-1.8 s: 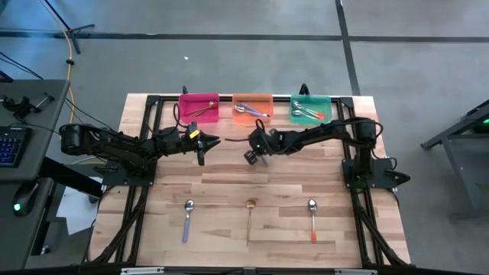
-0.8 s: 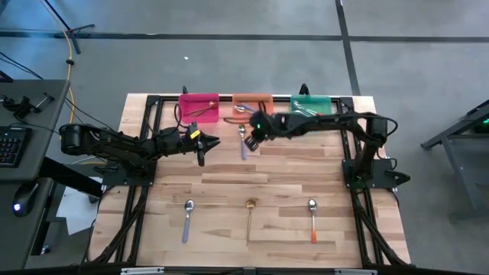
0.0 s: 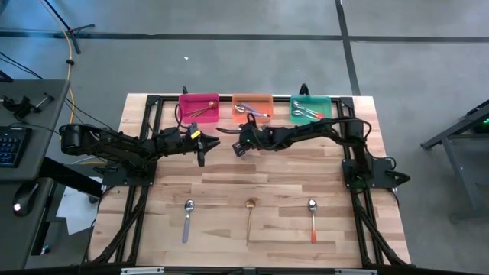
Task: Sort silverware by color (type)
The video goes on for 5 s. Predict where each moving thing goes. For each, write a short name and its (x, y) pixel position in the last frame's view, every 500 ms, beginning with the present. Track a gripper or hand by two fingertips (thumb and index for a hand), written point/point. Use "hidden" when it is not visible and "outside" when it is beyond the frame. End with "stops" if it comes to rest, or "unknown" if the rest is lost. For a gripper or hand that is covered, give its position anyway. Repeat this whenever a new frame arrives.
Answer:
purple-handled spoon: (243, 142) hidden (253, 144) (254, 145) (257, 141) (257, 121) (254, 108) stops
robot's right gripper: (240, 139)/(245, 136) (249, 143)/(253, 140) (252, 149)/(254, 146) (253, 149)/(254, 148) (256, 142)/(257, 141) (258, 126)/(258, 125) (256, 105)/(256, 104) (256, 107)/(256, 106) (254, 107)/(256, 102) (245, 109)/(245, 109) (265, 139)/(265, 139)

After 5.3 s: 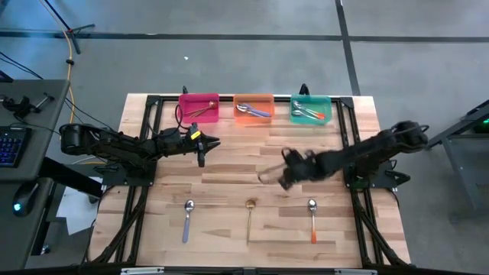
orange-handled spoon: (313, 221) (313, 221) hidden hidden hidden hidden hidden (309, 112) (309, 112) (309, 112) hidden
robot's left gripper: (220, 140)/(220, 143) (220, 140)/(220, 143) (220, 140)/(220, 143) (221, 138)/(222, 141) (223, 139)/(224, 142) (214, 115)/(215, 118) (210, 111)/(211, 113) (210, 111)/(212, 114) (218, 118)/(220, 120) (221, 133)/(222, 135) (221, 144)/(221, 147)
robot's right gripper: (286, 167)/(286, 167) (307, 208)/(311, 206) (311, 213)/(317, 211) (300, 201)/(300, 201) (281, 152)/(281, 152) (300, 106)/(300, 106) (304, 103)/(304, 103) (304, 109)/(304, 109) (301, 104)/(302, 103) (298, 110)/(299, 109) (281, 106)/(281, 106)

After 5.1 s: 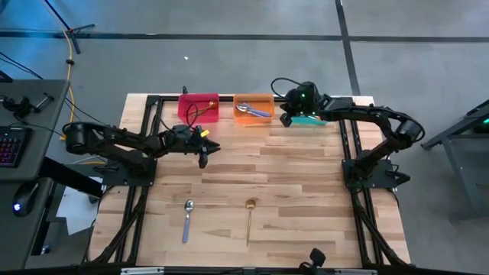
purple-handled spoon: (187, 221) (187, 221) (187, 221) (188, 220) (190, 219) hidden hidden hidden hidden (253, 105) (253, 106)
robot's left gripper: (220, 146)/(221, 149) (211, 161)/(212, 164) (192, 187)/(194, 189) (183, 214)/(190, 219) (187, 207)/(194, 212) (192, 204)/(193, 205) (207, 185)/(207, 185) (228, 146)/(228, 146) (244, 107)/(244, 107) (261, 100)/(261, 100) (258, 105)/(258, 105)
robot's right gripper: (280, 107)/(280, 107) (270, 112)/(270, 112) (265, 120)/(265, 120) stops

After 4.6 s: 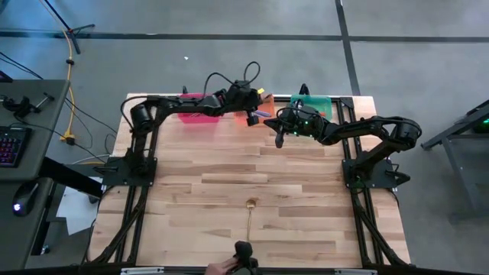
gold spoon: (249, 221) (249, 221) (249, 221) (249, 221) (249, 221) (249, 221) (249, 221) (248, 219) (242, 200) (232, 182) (229, 178)
robot's left gripper: (261, 102)/(261, 102) (257, 104)/(258, 106) (251, 99)/(251, 100) (233, 136)/(233, 136) (225, 163)/(225, 163) (219, 167)/(219, 167) (219, 167)/(219, 167) (218, 172)/(218, 172) (218, 172)/(218, 175) (232, 175)/(234, 183) (236, 177)/(236, 179)
robot's right gripper: (264, 122)/(264, 122) (264, 122)/(264, 122) (264, 125)/(264, 125) (257, 141)/(257, 141) (259, 183)/(259, 181) (256, 201)/(257, 195) (246, 209)/(247, 204) (249, 207)/(249, 207) (242, 180)/(242, 180) (236, 166)/(236, 166) (234, 165)/(234, 165)

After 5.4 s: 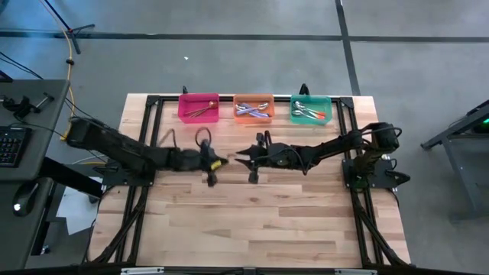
gold spoon: (223, 163) (203, 125) (202, 107) stops
robot's left gripper: (229, 162)/(229, 162) (203, 122)/(203, 123) (202, 101)/(202, 101) (200, 106)/(201, 106) (201, 101)/(202, 104) (213, 121)/(213, 121) (209, 142)/(209, 142) (202, 151)/(202, 151) (196, 146)/(196, 146) (191, 140)/(191, 140) (191, 138)/(191, 138)
robot's right gripper: (235, 159)/(236, 155) (238, 144)/(239, 142) (239, 141)/(239, 141) (238, 143)/(238, 143) (239, 143)/(239, 143) (239, 142)/(239, 142) (268, 139)/(268, 139) (297, 141)/(297, 141) (305, 139)/(305, 139) (310, 137)/(310, 137) (312, 131)/(312, 131)

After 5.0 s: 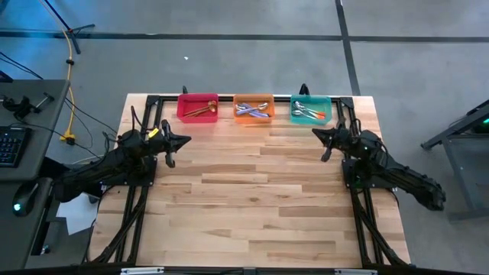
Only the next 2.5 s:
hand on the left: outside outside (22, 254)/(16, 235) (27, 235)/(23, 216) (32, 216)/(30, 198) (34, 204)/(34, 186)

